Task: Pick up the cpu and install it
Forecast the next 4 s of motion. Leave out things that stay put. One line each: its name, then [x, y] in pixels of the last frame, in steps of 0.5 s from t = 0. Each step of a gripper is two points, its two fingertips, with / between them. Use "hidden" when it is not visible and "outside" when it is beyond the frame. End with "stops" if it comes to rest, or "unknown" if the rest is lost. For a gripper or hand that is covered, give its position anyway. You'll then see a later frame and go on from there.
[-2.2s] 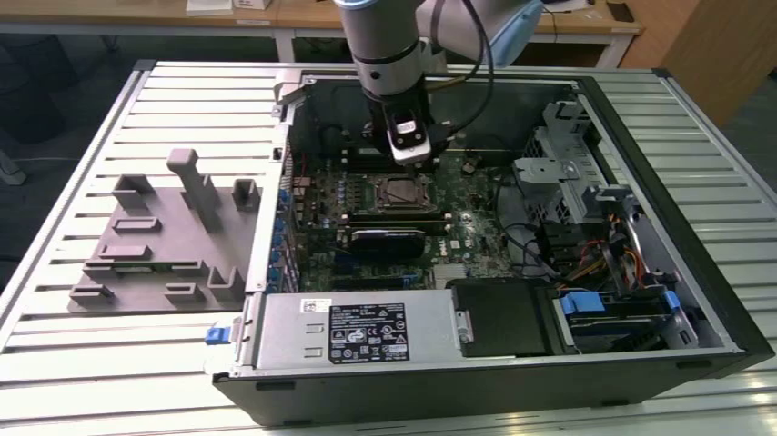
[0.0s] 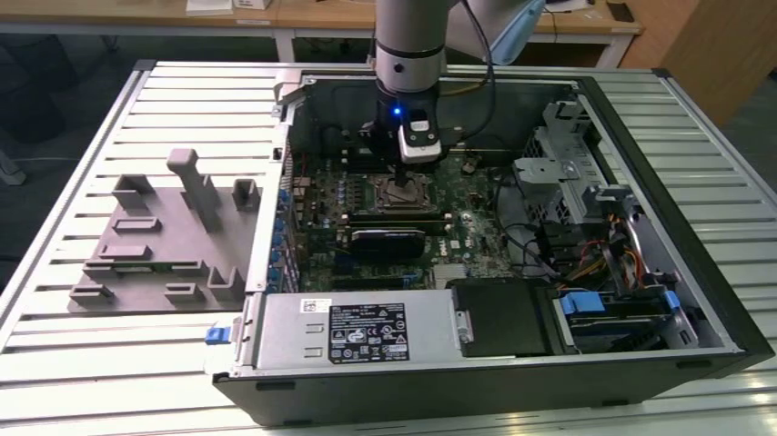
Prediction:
gripper: [402, 183]/[402, 183] [402, 180]/[402, 180] [403, 173]/[403, 173] stops

